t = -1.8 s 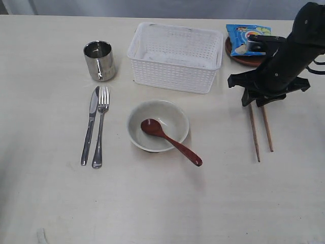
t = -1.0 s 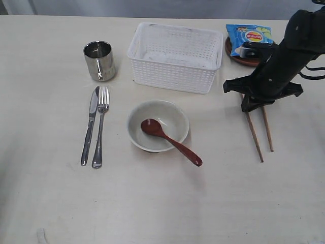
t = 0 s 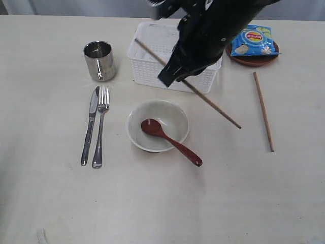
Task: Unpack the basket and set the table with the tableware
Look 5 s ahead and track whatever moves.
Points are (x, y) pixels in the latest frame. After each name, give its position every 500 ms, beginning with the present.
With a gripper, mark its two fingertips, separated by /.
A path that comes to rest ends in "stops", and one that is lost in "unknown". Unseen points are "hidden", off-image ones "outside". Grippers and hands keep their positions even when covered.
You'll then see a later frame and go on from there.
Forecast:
wooden chopstick: (188, 83) (174, 114) (168, 116) (166, 119) stops
wooden chopstick: (264, 111) (264, 111) (264, 111) (264, 111) (264, 111) (264, 111) (265, 105) (269, 90) (191, 49) (167, 99) (159, 113)
robot's right gripper: (175, 78)/(176, 76) (160, 113)/(161, 110) (155, 115)/(156, 113) (153, 123)/(155, 115) (158, 98)/(163, 84) (256, 69)/(271, 66) (254, 104)/(267, 104) (260, 100)/(263, 100) (173, 47)/(175, 46) (147, 122)/(148, 119) (152, 109)/(153, 106)

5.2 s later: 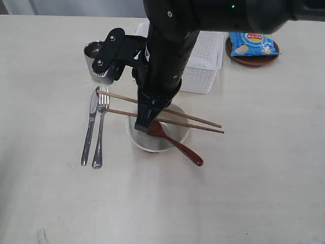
wooden chopstick: (159, 109) (158, 114) (156, 119) (157, 124) (159, 125) (160, 126) (160, 126) (161, 126) (162, 123) stops
robot's right gripper: (150, 109)/(151, 106) (149, 123)/(150, 121) (148, 121)/(149, 118) (149, 123)/(150, 121) (152, 123)/(152, 121) (152, 123)/(153, 121) (153, 124)/(154, 122) (153, 125)/(154, 122) (152, 129)/(156, 116) (163, 98)/(168, 85) (221, 54)/(232, 47)

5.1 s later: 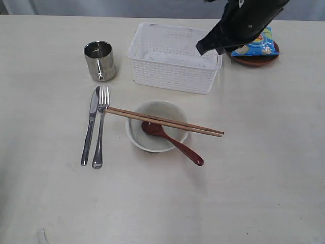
white plastic basket: (175, 57) (175, 57) (193, 58) (252, 51) (311, 43) (288, 41) (247, 42) (222, 51) (244, 54) (240, 61) (238, 63)
blue chip bag: (252, 41) (252, 41) (252, 41) (252, 41) (252, 41) (223, 45) (186, 52) (156, 59) stops
brown round plate: (252, 50) (252, 50) (252, 50) (252, 50) (252, 50) (224, 55) (188, 62) (159, 70) stops
robot's right gripper: (215, 50)/(227, 44) (175, 63)/(189, 53) (184, 76)/(185, 75) outside (316, 27)/(317, 27) (274, 47)/(275, 47) (222, 58)/(222, 58) (194, 64)/(194, 64) (217, 56)/(217, 56) (204, 67)/(205, 67) (202, 69)/(203, 69)

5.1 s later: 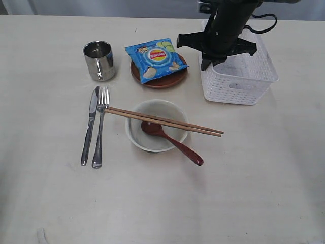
robot's right gripper: (202, 69)/(203, 69) (202, 69)/(203, 69) (200, 69)/(203, 69) outside outside outside outside outside outside outside outside

